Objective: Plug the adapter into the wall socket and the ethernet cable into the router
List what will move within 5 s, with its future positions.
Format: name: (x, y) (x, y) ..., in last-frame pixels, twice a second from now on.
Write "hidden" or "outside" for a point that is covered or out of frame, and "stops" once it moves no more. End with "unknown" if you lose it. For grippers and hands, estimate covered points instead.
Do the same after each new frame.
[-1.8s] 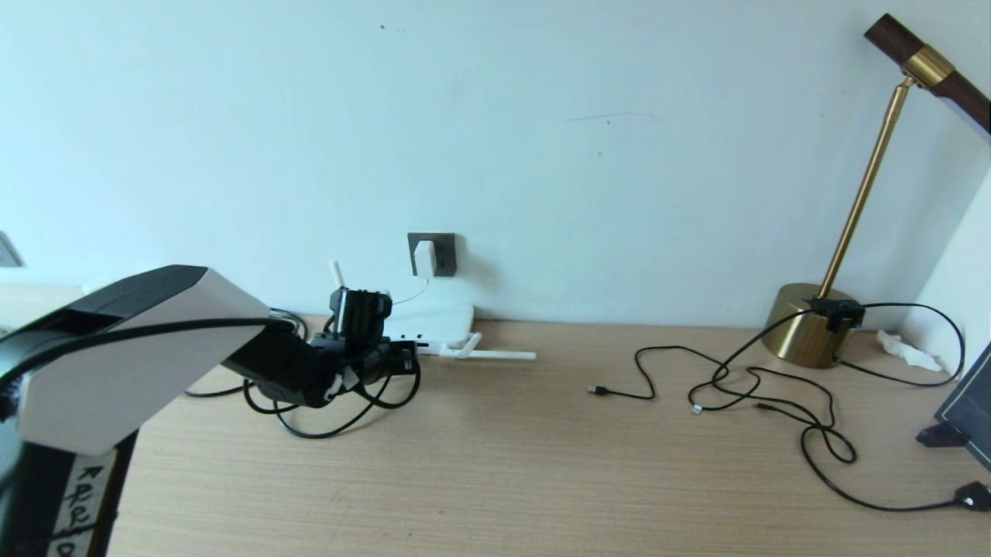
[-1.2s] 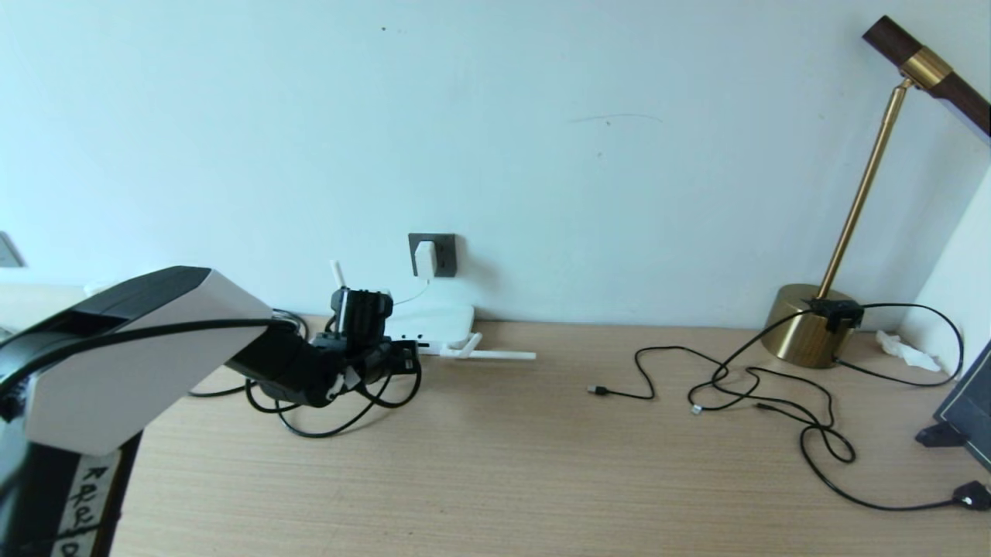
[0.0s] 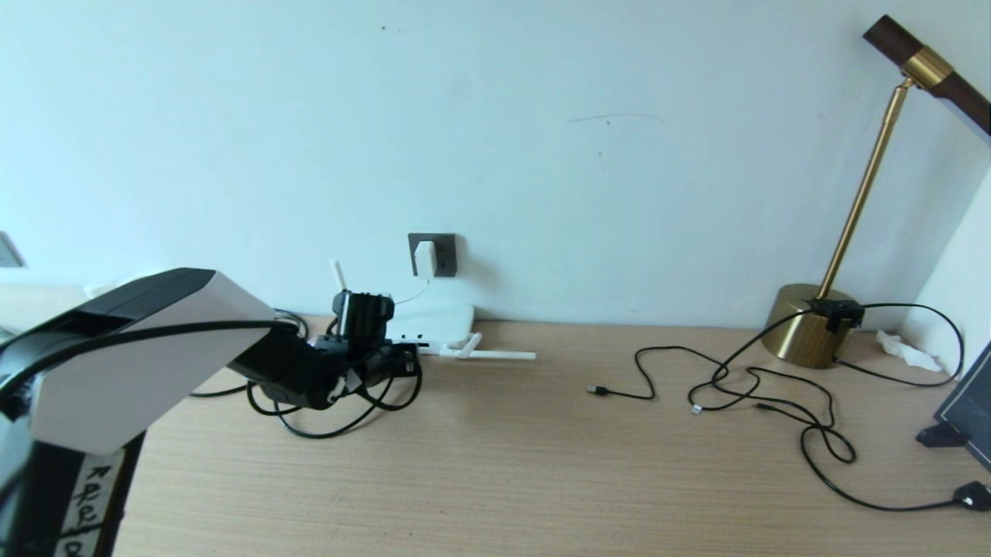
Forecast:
black ethernet cable: (294, 376) (294, 376) (294, 376) (294, 376) (294, 376) (294, 376) (292, 376) (286, 377) (278, 378) stops

